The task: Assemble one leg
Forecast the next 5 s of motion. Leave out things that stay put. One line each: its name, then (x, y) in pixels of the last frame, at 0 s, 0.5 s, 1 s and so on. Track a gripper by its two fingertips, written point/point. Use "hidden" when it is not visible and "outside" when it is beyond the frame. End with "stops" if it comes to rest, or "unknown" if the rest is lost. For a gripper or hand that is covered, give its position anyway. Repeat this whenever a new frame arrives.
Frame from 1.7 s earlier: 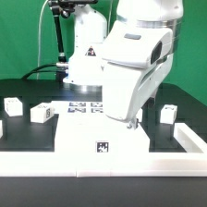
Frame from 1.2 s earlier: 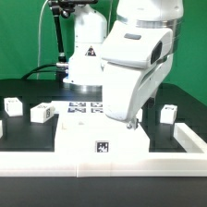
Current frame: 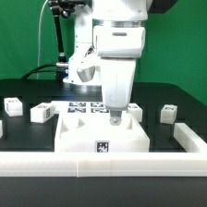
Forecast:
white square tabletop: (100, 133) (100, 133) (100, 133) (100, 133) (99, 133) (96, 133) (107, 135) (128, 138) (143, 141) (146, 141) (146, 141)
gripper: (115, 123)/(115, 109) (110, 122)/(109, 109) (99, 119)/(98, 109) (105, 128)/(105, 117) (105, 125)/(105, 119) (105, 123)/(105, 122) (111, 123)/(111, 122) (132, 128)/(132, 127) (145, 131)/(144, 130) (146, 134)/(142, 127) (146, 136)/(140, 125)

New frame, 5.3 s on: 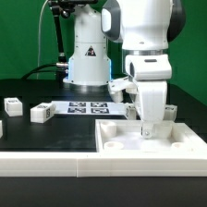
gripper: (146, 132)/(141, 121) (147, 110)/(147, 103) (140, 110)/(150, 104) (142, 110)/(168, 106) (144, 109)/(173, 106) (152, 107)/(181, 107) (152, 108)/(180, 108) (149, 106)/(178, 107) (155, 104)/(183, 106) (154, 108)/(182, 110) (155, 114)/(182, 117)

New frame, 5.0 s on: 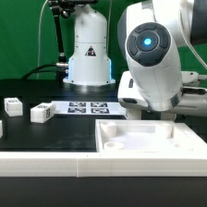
white table leg with tags: (169, 114) (168, 114) (167, 111) (167, 98) (172, 85) (165, 73) (168, 71) (168, 74) (175, 74) (186, 81) (188, 102)
gripper: (155, 114)/(182, 117) (162, 115)/(174, 116) (162, 115)/(175, 116) (163, 87)/(176, 87) (167, 86)/(181, 86) (156, 75)/(171, 74) (161, 67)/(176, 65) (160, 68)/(176, 66) (169, 62)/(185, 61) (177, 69)/(194, 68) (179, 91)/(196, 89)

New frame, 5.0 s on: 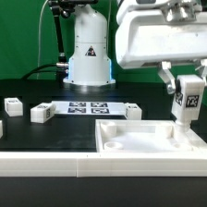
white table leg with tags: (188, 102) (188, 113) (186, 122) (186, 127) (187, 127) (187, 127) (186, 127) (186, 127) (185, 127) (184, 127) (185, 127)
gripper: (179, 91)/(196, 89) (179, 105)/(195, 103) (178, 116)/(194, 114) (175, 117)/(198, 115) (169, 118)/(205, 114) (169, 116)/(205, 112) (169, 112)/(205, 108) (167, 118)/(204, 112) (171, 119)/(199, 114) (177, 118)/(194, 115) (177, 118)/(196, 118)

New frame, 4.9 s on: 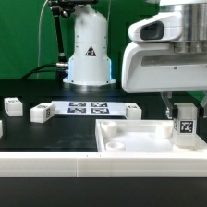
gripper: (177, 118)/(196, 118) (176, 117)/(193, 121) (175, 117)/(193, 122) (165, 115)/outside (171, 118)/outside (174, 122)/outside (181, 121)/(197, 119) (179, 121)/(197, 120) (177, 121)/(196, 123) (177, 120)/(193, 124) (168, 118)/(205, 126)

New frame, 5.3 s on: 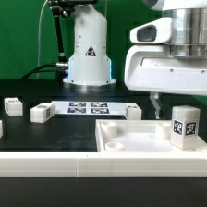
gripper: (167, 119)/outside (166, 120)/(205, 121) (169, 122)/(204, 120) (178, 121)/(195, 120) (175, 121)/(194, 122) (177, 120)/(193, 124) (171, 119)/(199, 126) (170, 119)/outside (164, 123)/(205, 123) (166, 124)/(202, 121) (175, 123)/(193, 122)

